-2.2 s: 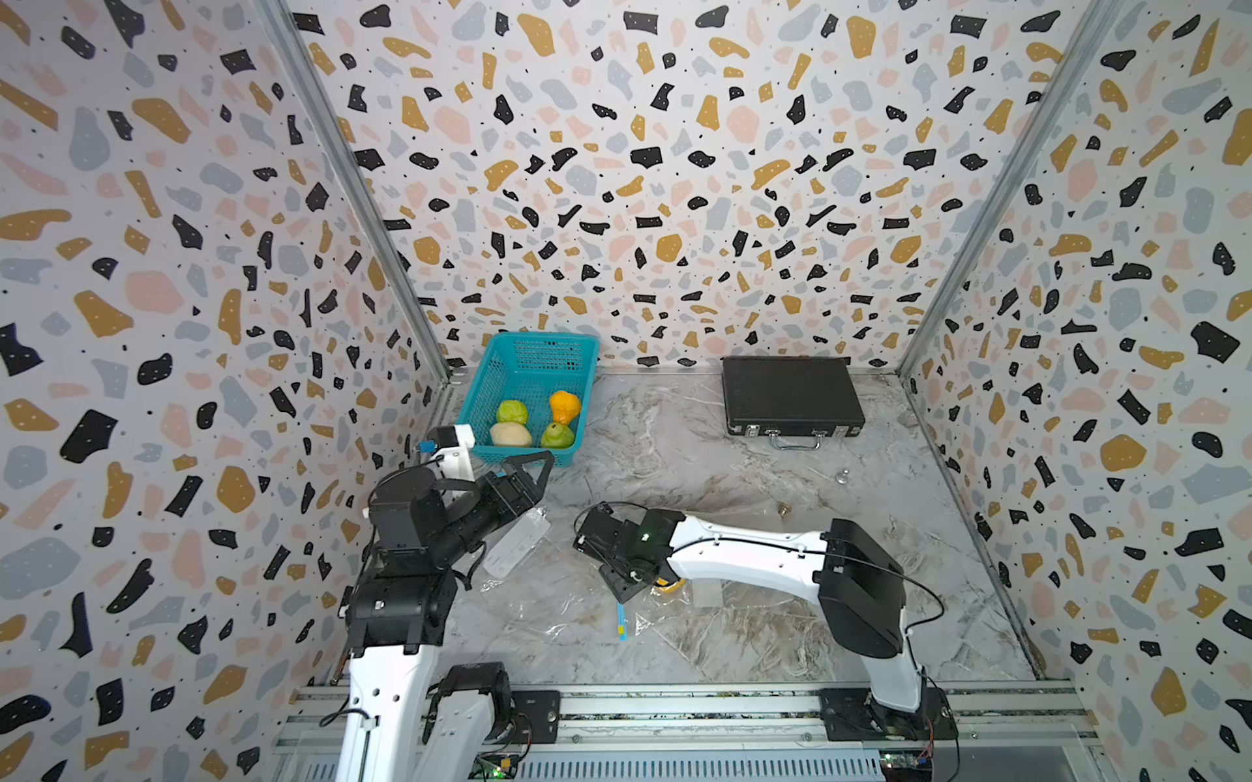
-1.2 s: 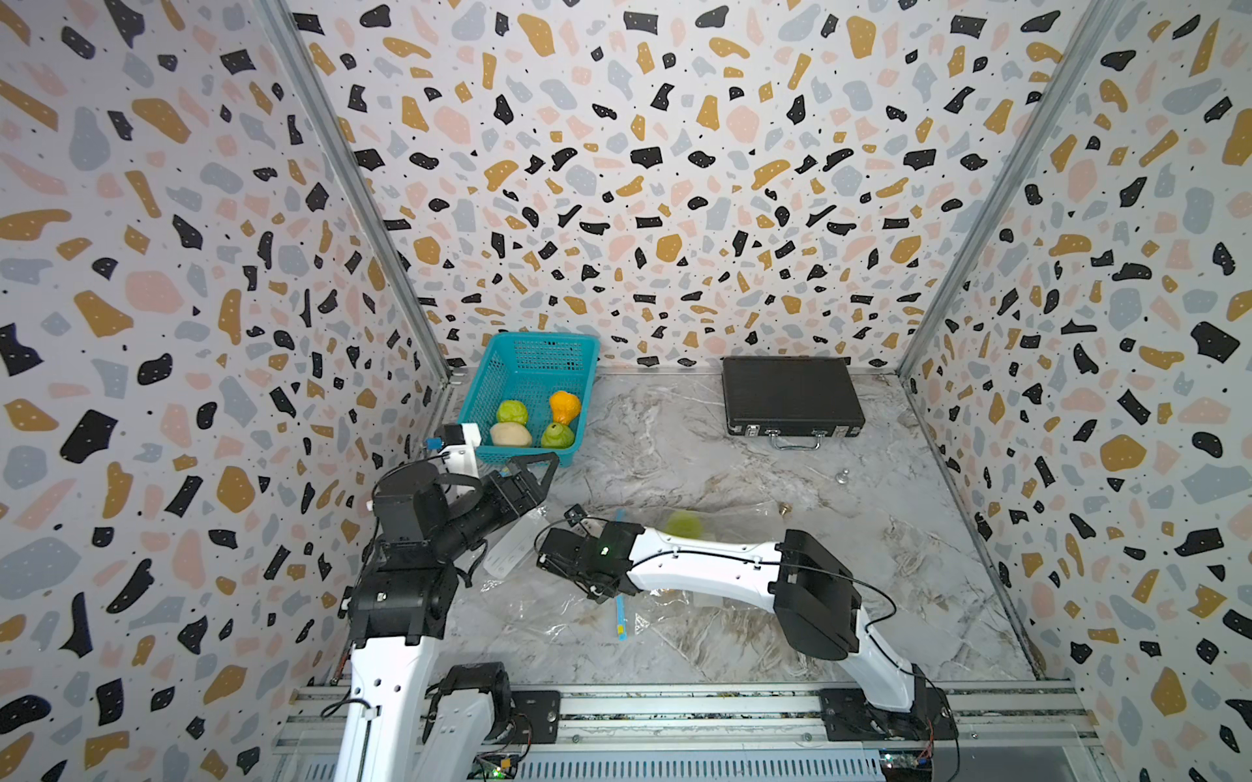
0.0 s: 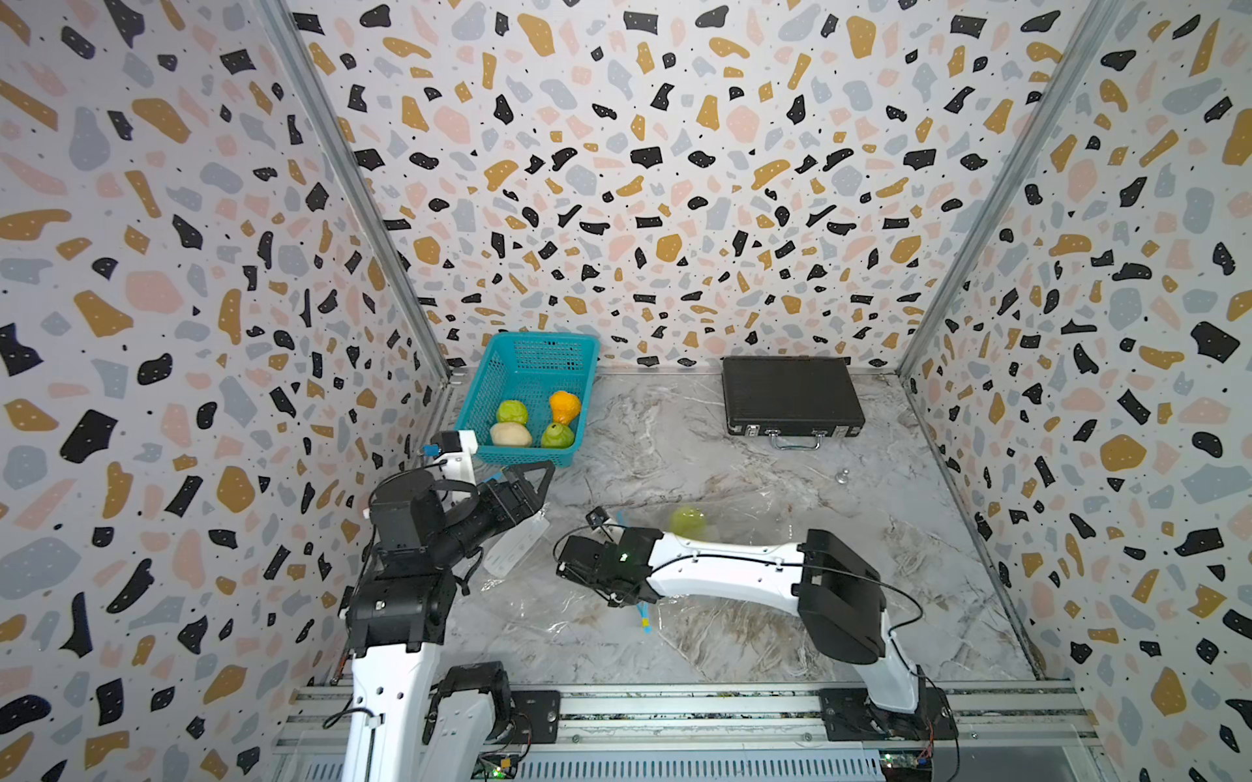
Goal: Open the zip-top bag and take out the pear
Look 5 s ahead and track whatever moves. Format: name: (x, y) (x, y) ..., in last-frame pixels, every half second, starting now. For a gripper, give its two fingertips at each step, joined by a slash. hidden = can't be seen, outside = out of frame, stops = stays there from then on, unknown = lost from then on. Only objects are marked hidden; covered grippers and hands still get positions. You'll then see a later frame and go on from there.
green pear: (687, 522) hidden hidden hidden (693, 525) (697, 524) (705, 524) (716, 522) (718, 522) (718, 522) hidden
robot's left gripper: (518, 482)/(550, 464) (550, 496)/(559, 483) (614, 577)/(618, 571) (632, 582)/(645, 573) (645, 571)/(669, 560) (651, 563)/(684, 564) (656, 561)/(691, 570) (668, 554)/(693, 562) (678, 560)/(696, 566) (683, 564)/(693, 568) (679, 569)/(685, 571)
robot's right gripper: (639, 561)/(639, 561) (652, 535)/(652, 535) (650, 540)/(650, 540) (645, 545)/(645, 545) (645, 546)/(645, 546) (643, 544)/(643, 544) (653, 548)/(653, 548) (661, 550)/(661, 550) (663, 552)/(663, 552) (663, 553)/(663, 553) (650, 545)/(650, 545)

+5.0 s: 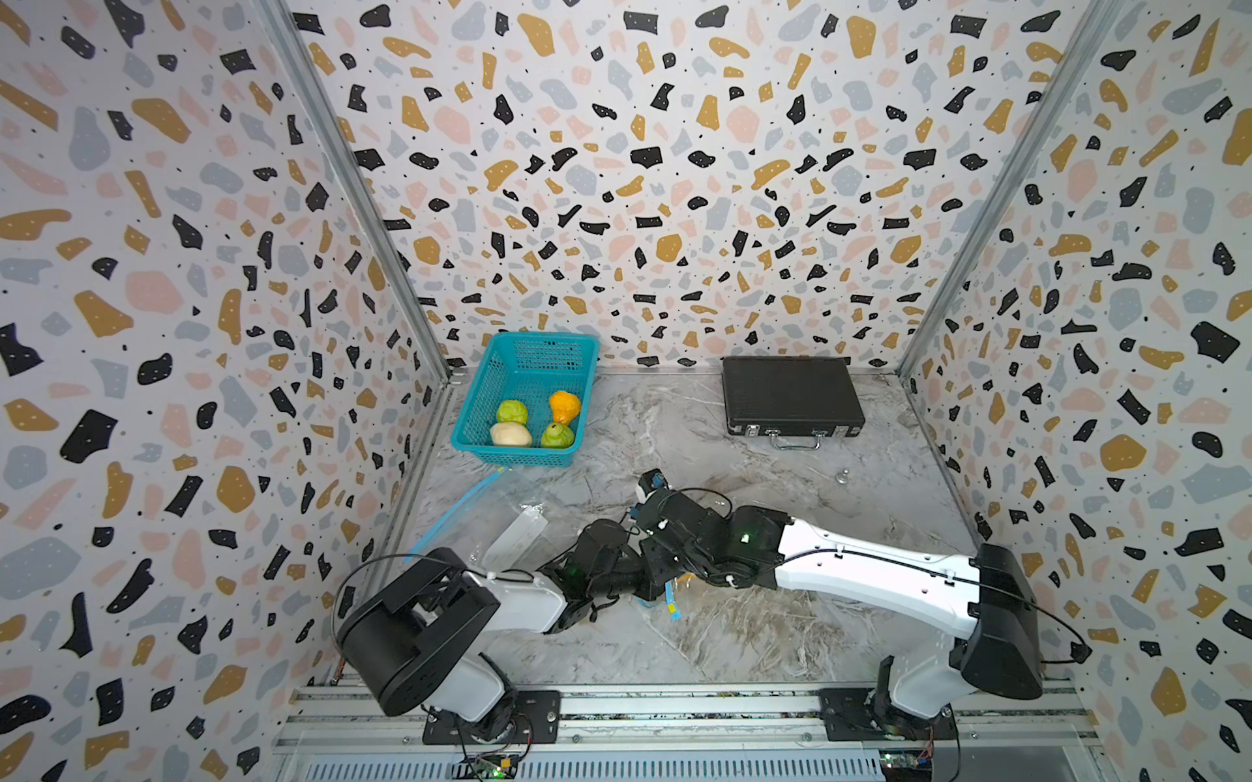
robot's left gripper: (679, 569)/(685, 571) (659, 565)/(689, 581) (653, 563)/(686, 587) (655, 560)/(683, 577) (654, 558)/(678, 572) (654, 563)/(684, 577) (665, 551)/(700, 567) (670, 556)/(703, 572) (677, 562)/(698, 572) (678, 554)/(703, 566) (681, 551)/(716, 568)

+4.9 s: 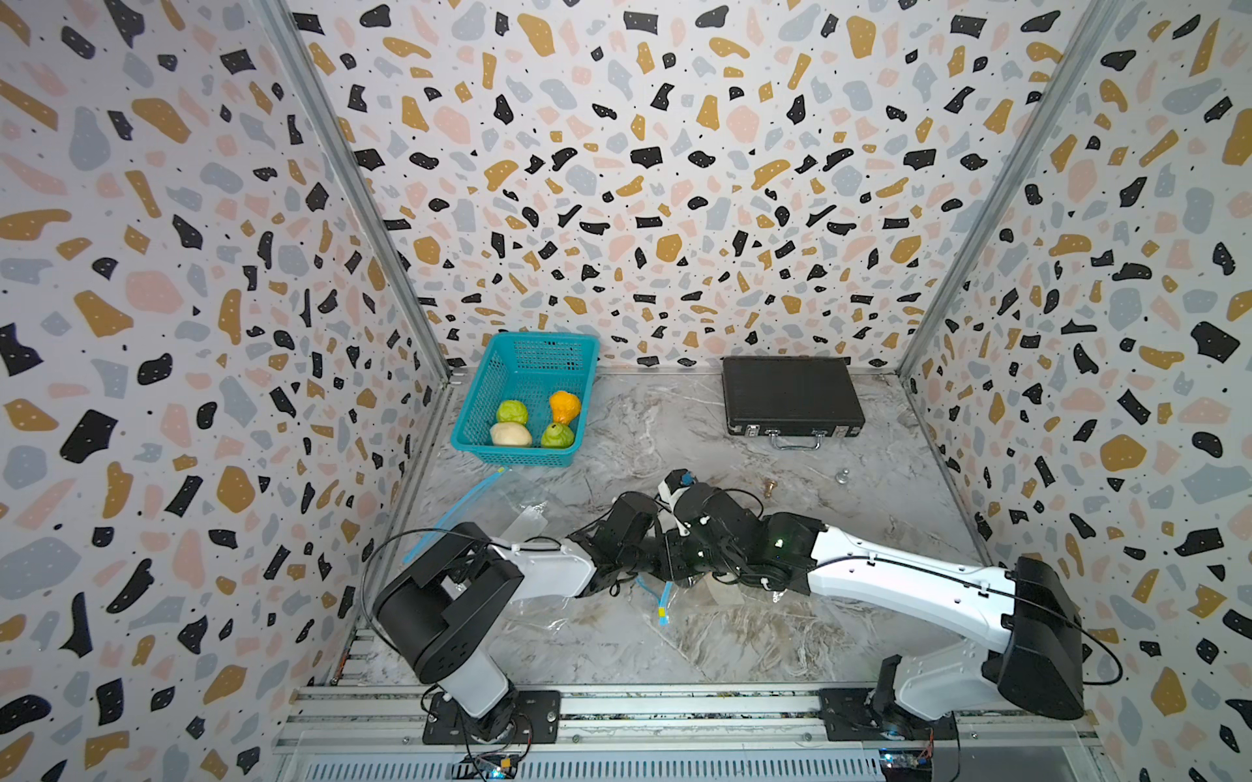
robot's left gripper: (680, 550)/(714, 566) (683, 546)/(711, 558) (682, 542)/(704, 551) (677, 546)/(708, 560) (676, 533)/(715, 547) (674, 524)/(715, 538) (680, 517)/(705, 525) (681, 526)/(701, 533) (674, 535)/(693, 541) (661, 560)/(683, 567) (670, 565)/(700, 574)
robot's right gripper: (654, 551)/(654, 551) (655, 552)/(655, 552) (651, 550)/(651, 550) (656, 543)/(656, 543) (658, 547)/(658, 547) (657, 550)/(657, 550) (657, 550)/(657, 550) (651, 554)/(651, 554) (659, 547)/(659, 547) (668, 532)/(668, 532) (679, 539)/(702, 537)

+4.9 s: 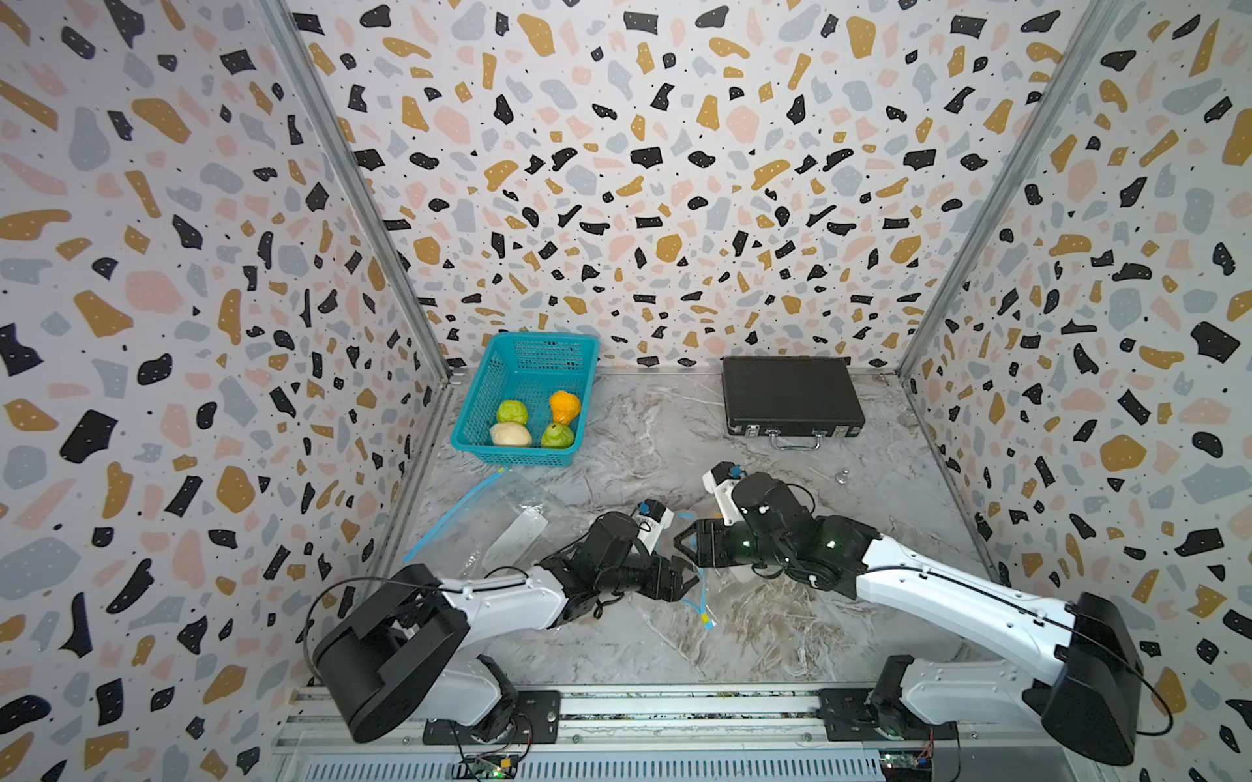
yellow-orange pear: hidden (718, 532) (709, 526) (705, 519) (708, 512) (700, 518) (687, 522) (670, 527) (597, 478) (542, 425) (540, 413)
robot's left gripper: (671, 565)/(701, 575) (670, 555)/(701, 561) (676, 551)/(707, 552) (658, 540)/(697, 536) (658, 520)/(698, 519) (667, 520)/(704, 519) (669, 522)/(705, 520) (664, 530)/(687, 528) (582, 491)/(605, 482) (518, 409)/(540, 390) (515, 410)/(543, 383)
robot's right gripper: (675, 541)/(697, 540) (736, 500)/(736, 500) (733, 527)/(733, 527) (719, 538)/(719, 538) (737, 502)/(737, 502) (716, 510)/(716, 510) (701, 519)/(701, 519) (706, 520)/(706, 520) (712, 499)/(714, 499) (776, 474)/(798, 483) (806, 508)/(829, 520)

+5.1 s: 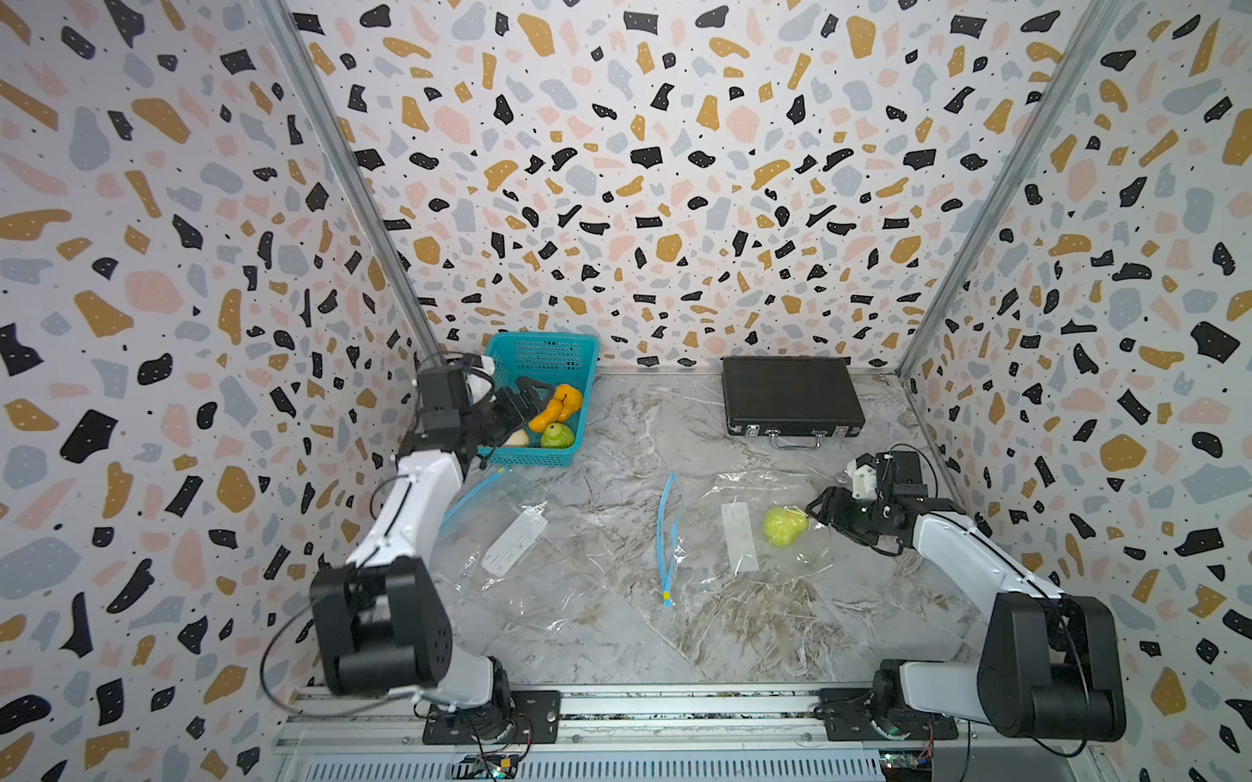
clear zip-top bag with blue seal and yellow slider: (743, 540) (743, 539) (748, 540) (743, 550) (743, 552) (738, 554) (741, 555) stops
green pear: (785, 524) (777, 535) (759, 536) (741, 554) (739, 551) (737, 559) (761, 557) (761, 553) (759, 553) (750, 570) (750, 576)
empty clear zip-top bag: (509, 553) (509, 553) (511, 554) (520, 558) (527, 563) stops
robot's left gripper: (526, 416)/(556, 392) (596, 515)/(624, 494) (610, 527)/(635, 504) (621, 534)/(647, 516) (637, 547)/(645, 538) (640, 557)/(646, 553) (637, 565)/(644, 562) (652, 555)/(659, 553) (662, 545)/(670, 543) (683, 554)/(695, 549) (699, 570)/(711, 564)
robot's right gripper: (807, 510)/(830, 522) (810, 524)/(810, 524) (805, 502)/(805, 502) (797, 505)/(797, 505) (791, 497)/(791, 497) (817, 504)/(837, 517) (809, 506)/(809, 506) (791, 534)/(791, 534) (779, 539)/(779, 539) (769, 553)/(769, 553) (765, 554)/(765, 554)

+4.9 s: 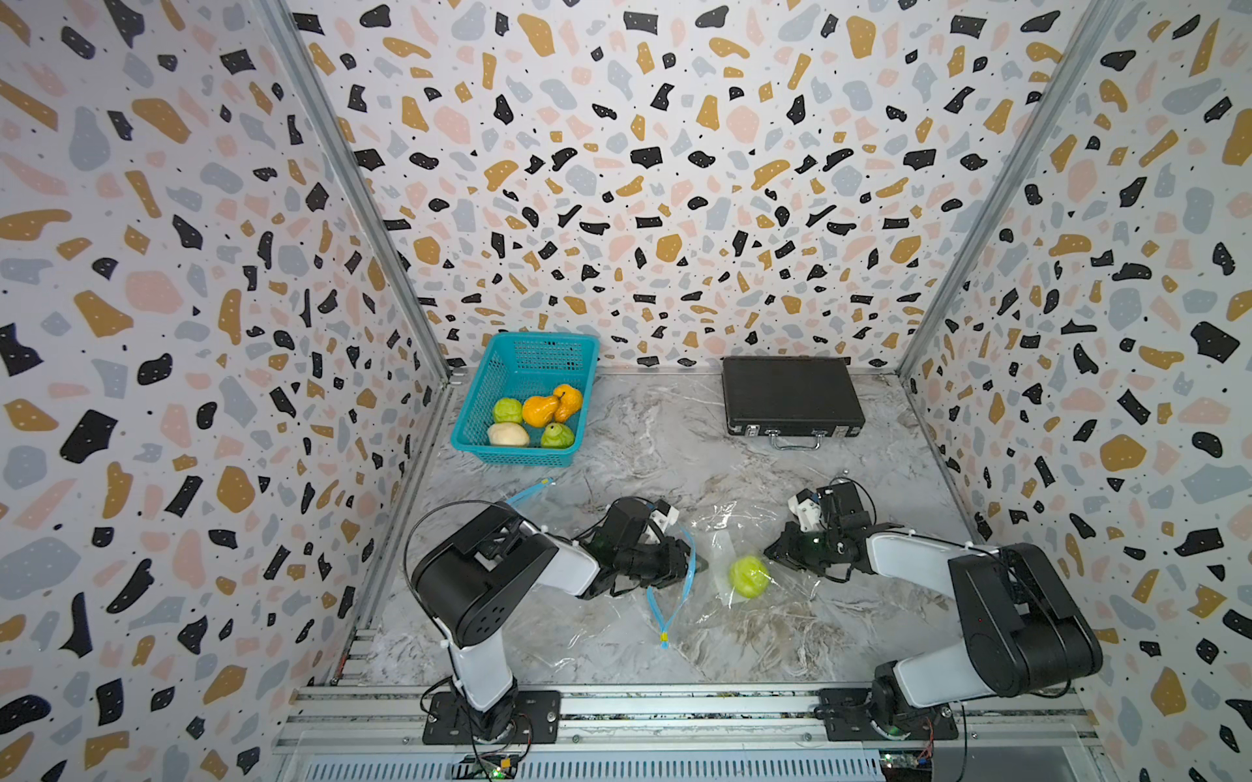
robot's left gripper: (696, 573)/(708, 567) (717, 539)/(723, 533) (699, 570)/(705, 564) (675, 561)/(682, 553) (619, 558)/(626, 554) (642, 586)/(646, 583) (668, 587)/(671, 584) (697, 592)/(701, 588) stops
robot's right gripper: (765, 554)/(765, 554) (765, 554)/(765, 554) (767, 553)/(767, 553) (769, 556)/(769, 556) (769, 557)/(769, 557) (769, 557)/(769, 557) (769, 557)/(769, 557) (771, 557)/(771, 557) (792, 531)/(792, 531) (782, 582)/(782, 582) (760, 584)/(760, 584)

